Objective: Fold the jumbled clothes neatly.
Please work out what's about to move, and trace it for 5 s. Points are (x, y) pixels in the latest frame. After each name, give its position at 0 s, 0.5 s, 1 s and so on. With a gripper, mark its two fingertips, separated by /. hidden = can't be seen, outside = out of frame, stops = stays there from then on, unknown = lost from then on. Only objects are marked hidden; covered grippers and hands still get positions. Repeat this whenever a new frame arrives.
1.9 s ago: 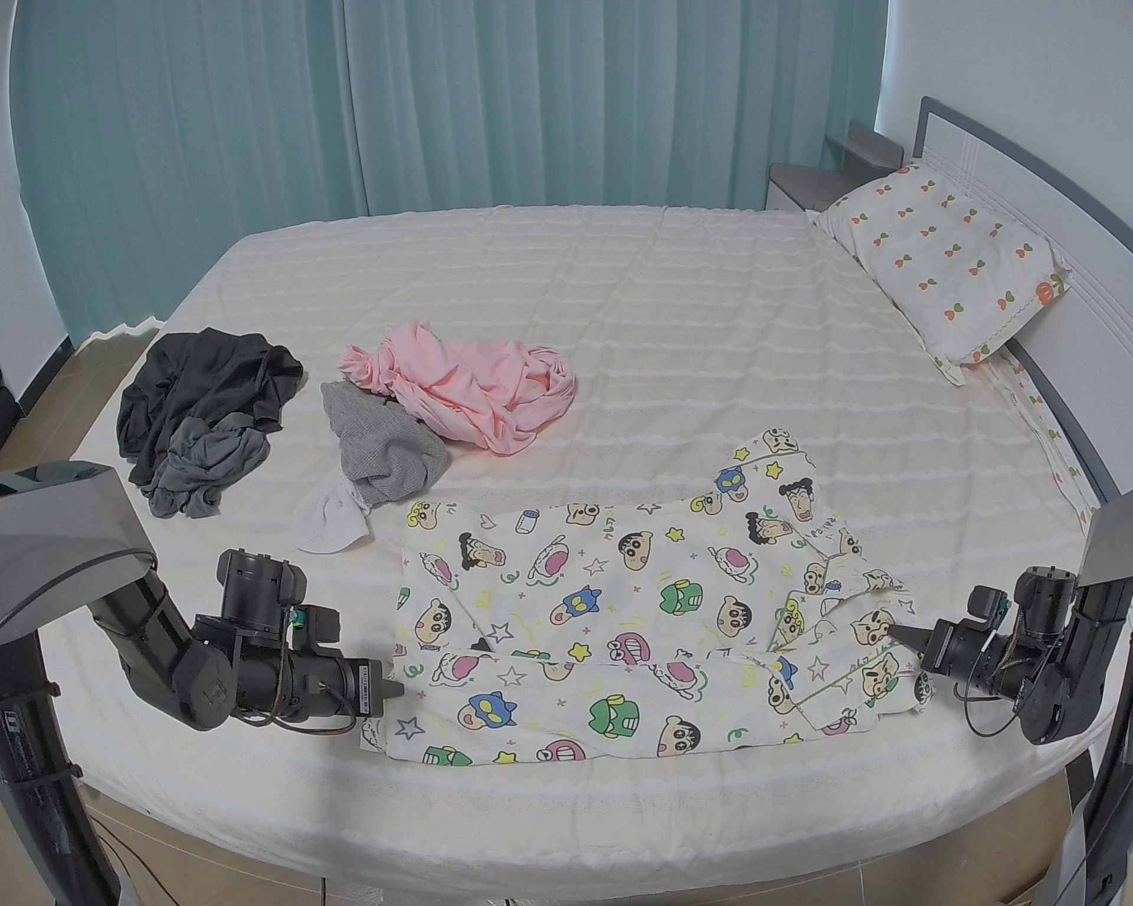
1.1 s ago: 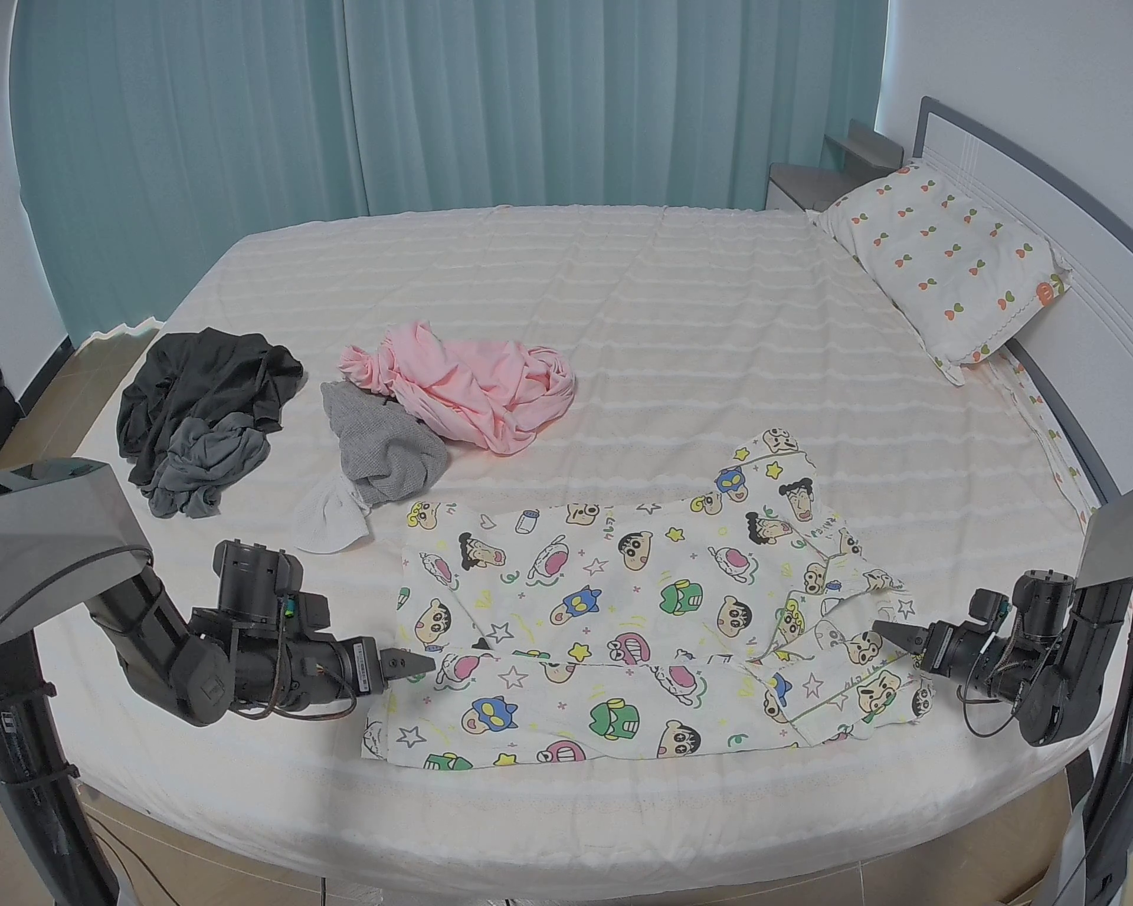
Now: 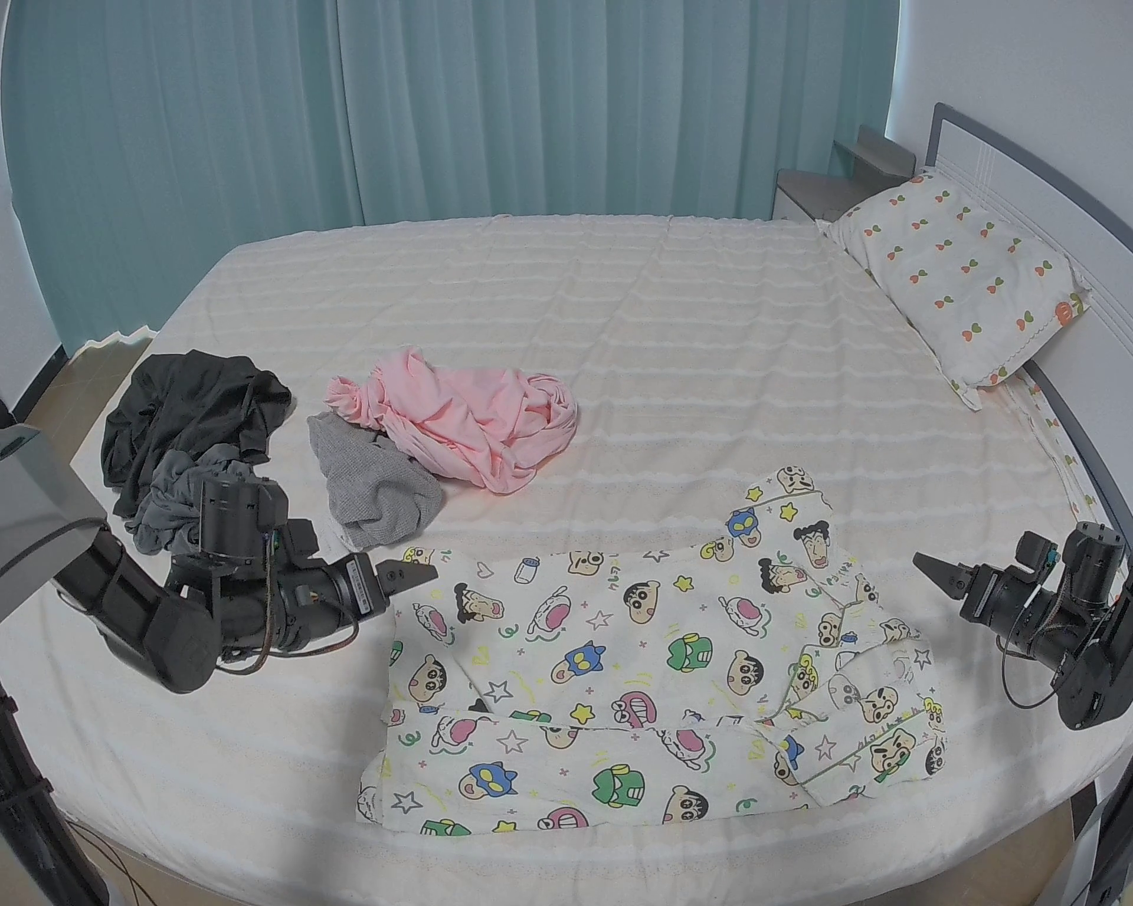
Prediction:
robot's left gripper: (366, 595)/(432, 565) (382, 583)/(451, 567) (395, 580)/(462, 566) (413, 574)/(463, 563) (433, 568)/(436, 567) (447, 557)/(450, 557) (447, 554)/(450, 554) (447, 554)/(450, 553) (437, 543)/(440, 542) (430, 518)/(434, 518) (426, 520)/(429, 519)
robot's right gripper: (918, 558)/(958, 570) (911, 565)/(953, 575) (906, 571)/(949, 580) (892, 574)/(934, 582) (844, 506)/(887, 523) (783, 498)/(828, 515) (778, 503)/(825, 520) (782, 518)/(784, 519) (801, 487)/(802, 488) (807, 479)/(809, 480) (811, 469)/(812, 469)

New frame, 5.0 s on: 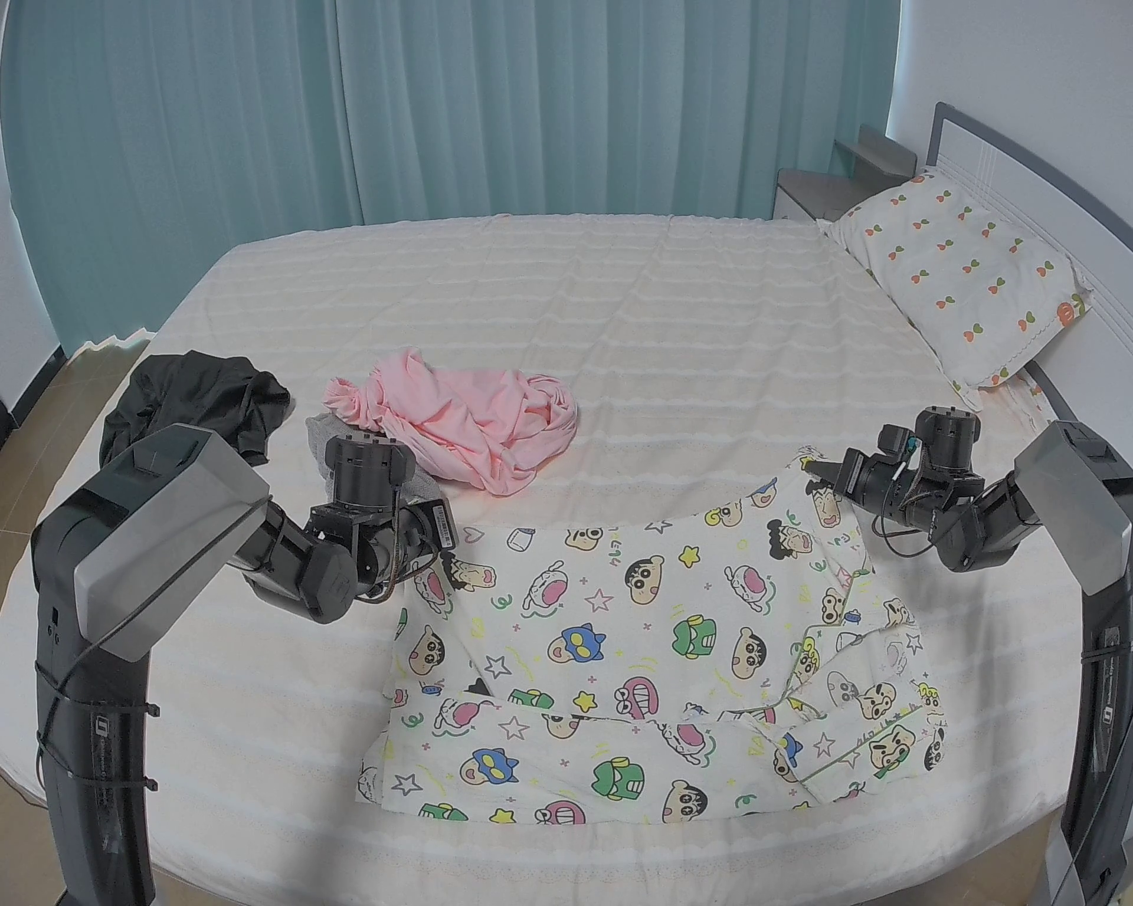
white cartoon-print pajama shirt: (657, 662) (659, 665) (659, 677) (659, 690) (659, 705) (658, 713) stops
robot's left gripper: (426, 520)/(429, 519) (427, 526)/(431, 525) (420, 536)/(423, 535) (413, 580)/(417, 580) (411, 619)/(414, 618) (412, 660)/(416, 660) (410, 691)/(414, 692) (375, 676)/(456, 673) (300, 625)/(371, 593) (315, 650)/(375, 610) (378, 646)/(427, 586)
robot's right gripper: (811, 469)/(812, 469) (835, 488)/(835, 489) (848, 509)/(849, 510) (857, 557)/(859, 557) (864, 613)/(865, 612) (857, 664)/(858, 664) (859, 682)/(860, 682) (854, 684)/(884, 676) (900, 637)/(934, 631) (904, 608)/(936, 603) (896, 627)/(928, 617)

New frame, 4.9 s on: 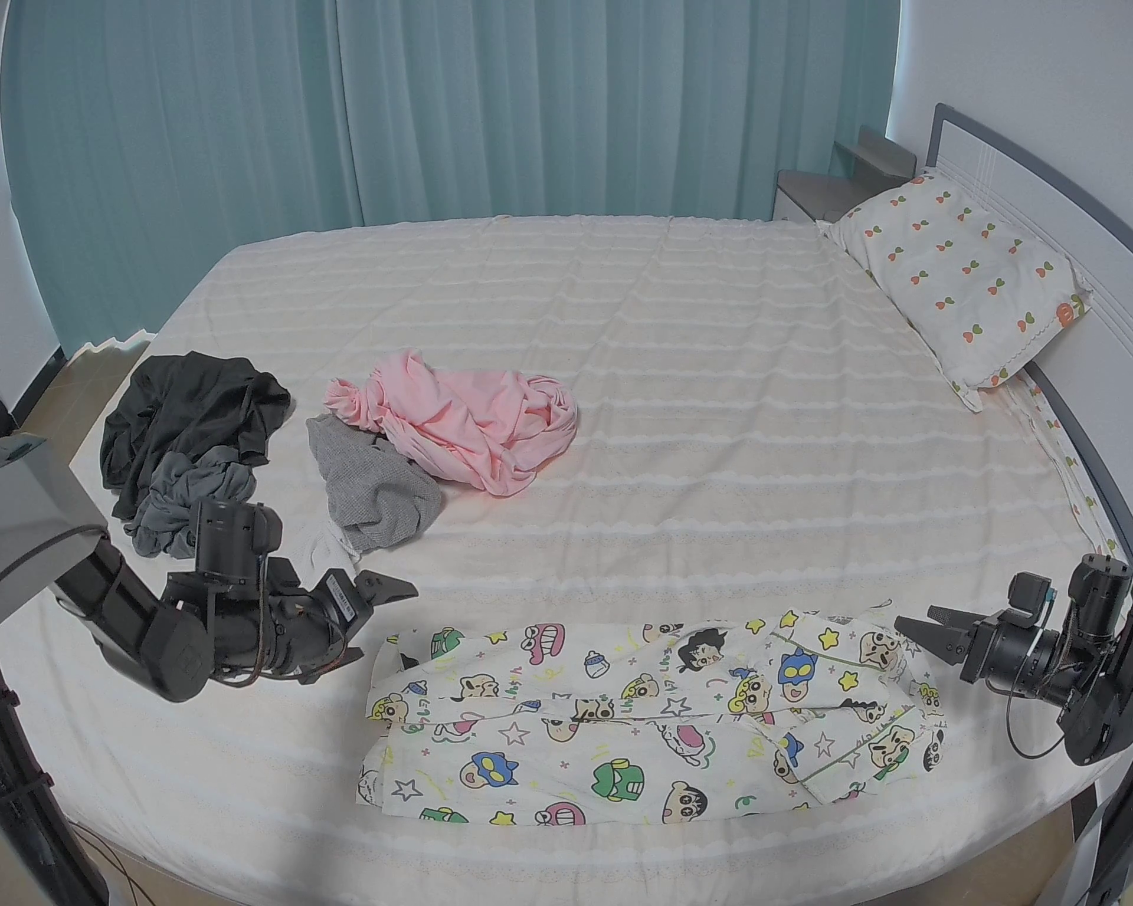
robot's left gripper: (368, 648)/(418, 589) (391, 649)/(439, 593) (395, 655)/(445, 603) (415, 636)/(417, 634) (403, 597)/(405, 594) (393, 592)/(395, 590) (382, 610)/(394, 593) (315, 615)/(349, 555) (242, 624)/(265, 548) (223, 644)/(234, 559) (223, 649)/(234, 564)
robot's right gripper: (898, 623)/(930, 614) (896, 629)/(928, 618) (896, 629)/(928, 618) (895, 630)/(927, 619) (895, 632)/(927, 619) (894, 633)/(926, 620) (892, 635)/(924, 623) (891, 633)/(923, 622) (880, 640)/(912, 636) (855, 650)/(889, 645) (851, 650)/(888, 646)

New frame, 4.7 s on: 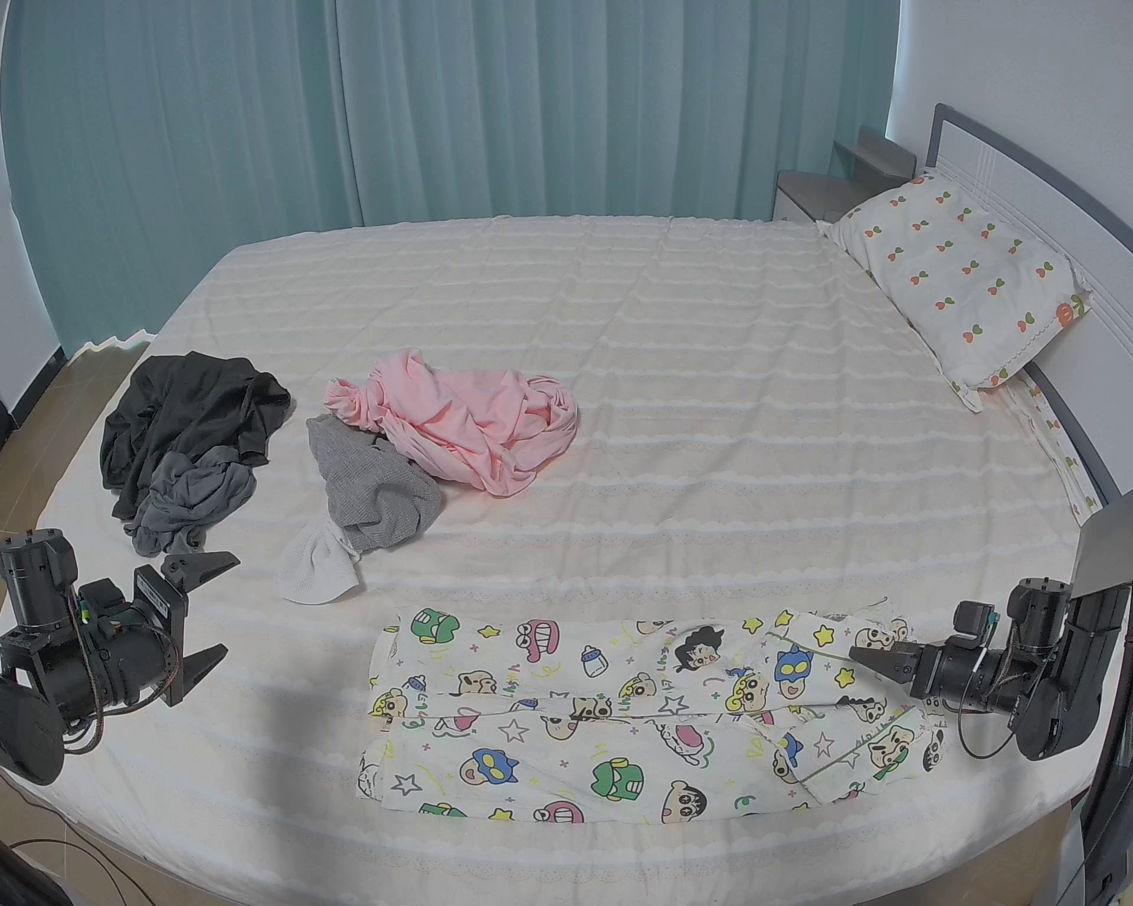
robot's left gripper: (223, 647)/(233, 562) (224, 650)/(234, 565) (224, 654)/(235, 570) (225, 659)/(236, 575) (226, 664)/(238, 580) stops
robot's right gripper: (854, 649)/(891, 645) (851, 651)/(883, 647) (874, 644)/(876, 643) (864, 625)/(866, 624) (861, 605)/(899, 607) (849, 571)/(887, 571) (822, 595)/(854, 607) (839, 621)/(868, 638) (851, 626)/(867, 635) (878, 617)/(879, 617) (851, 622)/(855, 624)

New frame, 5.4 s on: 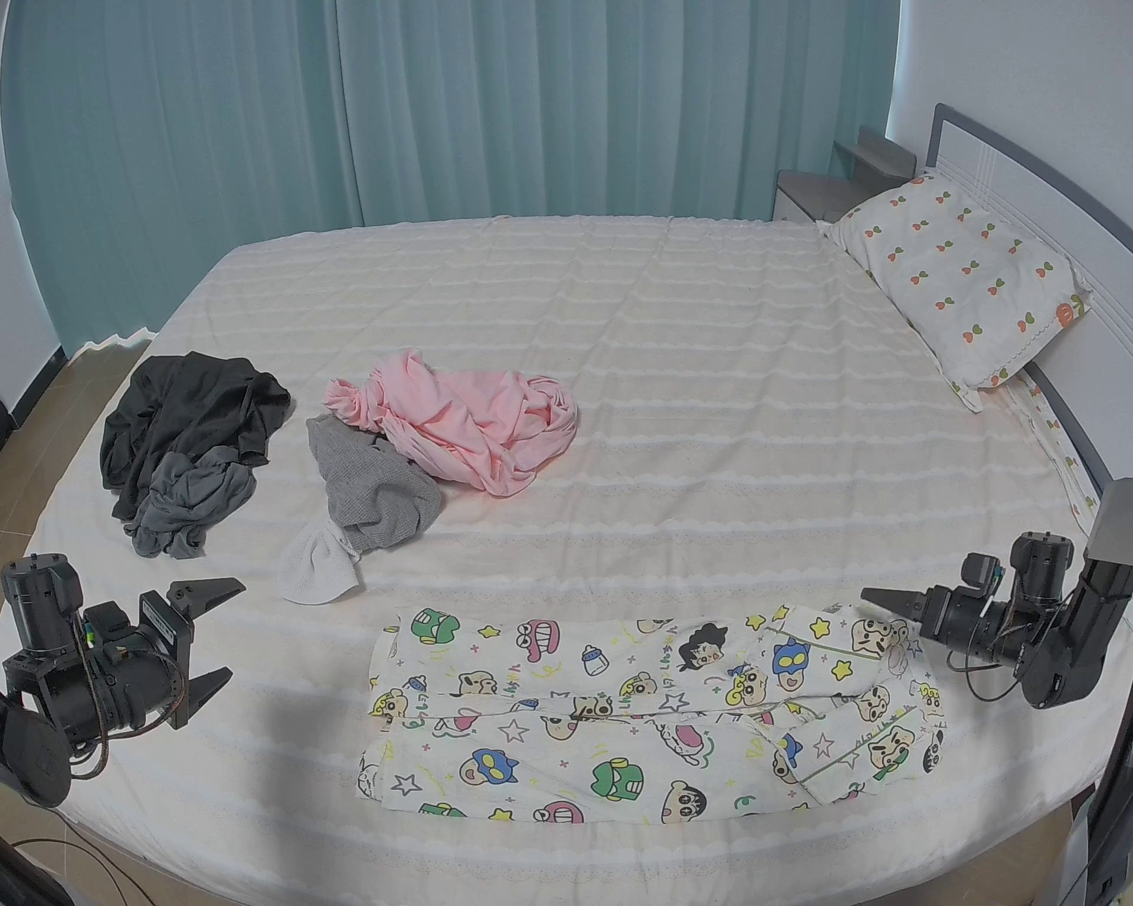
robot's right gripper: (868, 586)/(899, 600) (808, 562)/(841, 578) (810, 582)/(842, 603) (815, 617)/(847, 640) (844, 552)/(874, 576) (798, 582)/(839, 590) (786, 606)/(829, 595) (776, 625)/(819, 611) (795, 628)/(798, 627) (778, 615)/(780, 615) (777, 608)/(782, 606)

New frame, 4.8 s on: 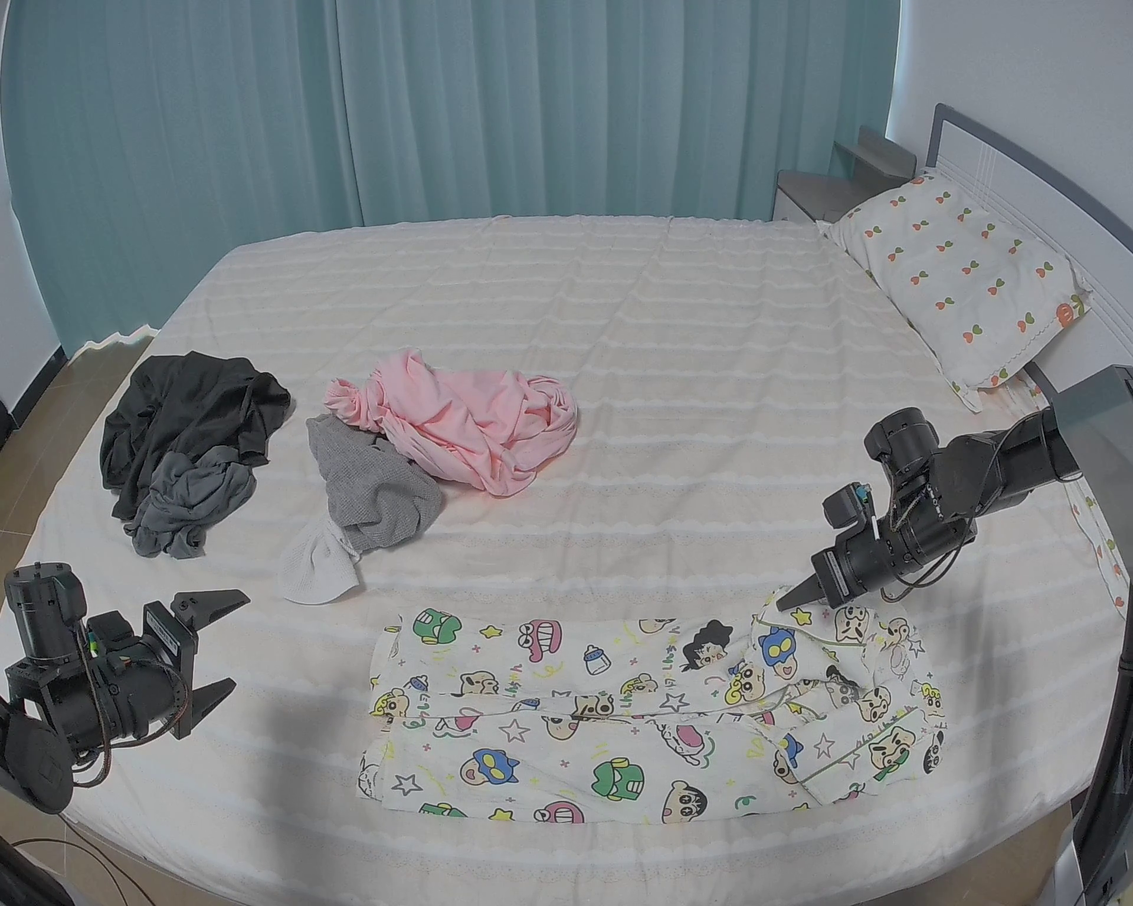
robot's left gripper: (231, 681)/(243, 600) (232, 682)/(244, 600) (235, 684)/(248, 604) (236, 686)/(248, 605) (236, 686)/(248, 605) (259, 685)/(282, 613) (304, 711)/(371, 681) (359, 711)/(438, 699) (381, 711)/(459, 699) (419, 715)/(446, 712) (409, 718)/(414, 718)
robot's right gripper: (779, 607)/(781, 606) (754, 605)/(801, 589) (795, 580)/(844, 573) (804, 627)/(848, 623) (790, 612)/(832, 620) (806, 606)/(841, 619) (901, 635)/(928, 642) (965, 620)/(984, 618) (979, 625)/(996, 616) (976, 635)/(993, 622) (975, 639)/(992, 625)

